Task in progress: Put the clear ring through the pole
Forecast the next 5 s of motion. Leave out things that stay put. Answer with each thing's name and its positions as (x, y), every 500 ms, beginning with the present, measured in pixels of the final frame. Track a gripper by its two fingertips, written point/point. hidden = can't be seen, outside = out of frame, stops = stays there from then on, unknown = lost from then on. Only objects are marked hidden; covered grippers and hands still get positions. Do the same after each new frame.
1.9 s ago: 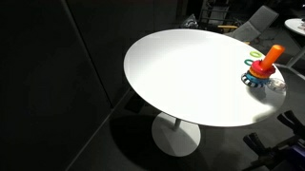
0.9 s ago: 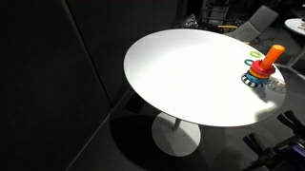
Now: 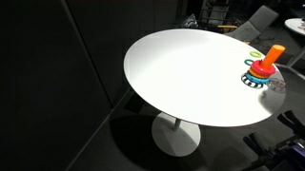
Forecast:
gripper: outside outside outside outside outside outside/(303, 66) (303, 68)/(294, 73) (296, 75)/(286, 80) (291, 79)/(281, 85) (288, 81)/(278, 86) (285, 81)/(275, 86)

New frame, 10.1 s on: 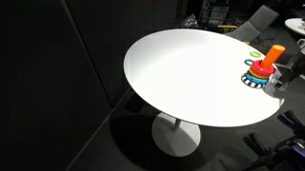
clear ring: (278, 83) (278, 83) (282, 71) (287, 58) (290, 47) (290, 38) (288, 36) (285, 38) (282, 41) (279, 44) (277, 48)
gripper: (287, 83)/(277, 87) (286, 82)/(276, 86) (289, 75)/(279, 79) (297, 62)/(287, 66) (302, 50)/(291, 53) (303, 40)/(293, 43) (300, 40)/(289, 43) (297, 41)/(286, 45) (295, 44)/(284, 48) (292, 47)/(281, 51) (289, 49)/(278, 53)

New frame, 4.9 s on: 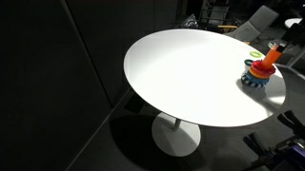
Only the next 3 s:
clear ring: (278, 47) (274, 52) (266, 64) stops
gripper: (290, 48)/(279, 52) (289, 51)/(278, 55) (294, 52)/(283, 57) outside/(296, 53) outside outside outside

